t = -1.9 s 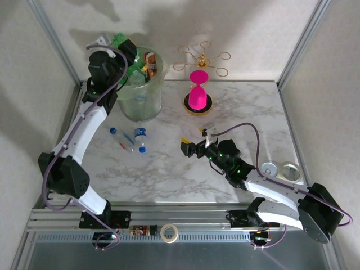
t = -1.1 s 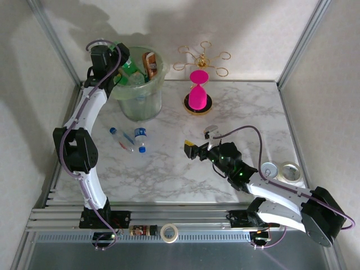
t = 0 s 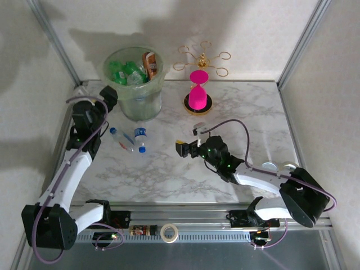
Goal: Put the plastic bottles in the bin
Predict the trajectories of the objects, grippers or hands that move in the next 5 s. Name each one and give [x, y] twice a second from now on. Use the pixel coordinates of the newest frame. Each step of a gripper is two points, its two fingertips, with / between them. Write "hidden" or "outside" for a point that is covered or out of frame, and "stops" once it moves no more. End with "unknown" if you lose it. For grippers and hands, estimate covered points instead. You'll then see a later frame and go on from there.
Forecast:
clear bottle with blue cap: [122, 140] [122, 140] [122, 140] [122, 140] [122, 139] [119, 138] [107, 125] [97, 90] [110, 61] [132, 55] [139, 59]
robot's left gripper: [94, 100]/[108, 88] [104, 135]/[117, 122] [115, 142]/[128, 131] [116, 145]/[130, 133] [118, 142]/[128, 134] [119, 140]/[126, 134] [106, 128]/[111, 122] [88, 95]/[94, 89] [107, 57]/[113, 52] [128, 52]/[133, 48] [137, 57]/[144, 53]

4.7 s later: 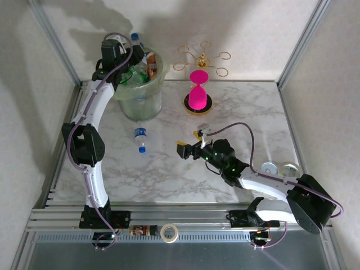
clear bottle with blue cap: [139, 56] [139, 61] [136, 64] stops
water bottle with blue label: [141, 137] [141, 137] [141, 137] [141, 137] [141, 137] [141, 137] [141, 137] [140, 137] [139, 137] [133, 133] [121, 122]
robot's left gripper: [136, 54]/[142, 50] [133, 60]/[144, 53] [109, 52]/[125, 41] [106, 98]/[119, 86] [116, 133]/[128, 122] [126, 144]/[140, 134] [133, 140]/[148, 132] [134, 140]/[149, 134] [136, 139]/[145, 135] [133, 137]/[142, 133] [116, 124]/[125, 119]
robot's right gripper: [178, 142]/[193, 133] [180, 143]/[196, 135] [179, 144]/[195, 136] [173, 144]/[188, 135] [167, 144]/[181, 135] [165, 145]/[179, 138] [165, 145]/[179, 138] [169, 146]/[184, 138] stops

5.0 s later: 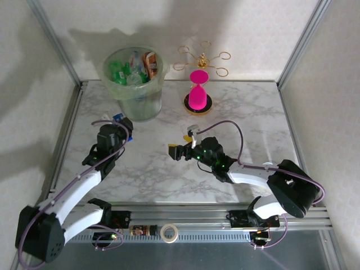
water bottle with blue label: [121, 122] [107, 82] [112, 49] [120, 59] [126, 65] stops
robot's left gripper: [117, 124]/[125, 119] [104, 86]/[114, 81] [109, 53]/[120, 49] [119, 63]/[129, 59] [111, 60]/[130, 53] [96, 80]/[114, 70] [97, 131]/[114, 120] [94, 139]/[114, 130] [96, 135]/[115, 127] stops
robot's right gripper: [169, 145]/[183, 138] [169, 145]/[183, 137] [174, 146]/[189, 138] [179, 146]/[195, 139] [181, 146]/[197, 139] [201, 133]/[221, 131] [232, 121]/[252, 124] [241, 123]/[261, 126] [244, 127]/[263, 131] [246, 128]/[265, 133] [246, 128]/[266, 132]

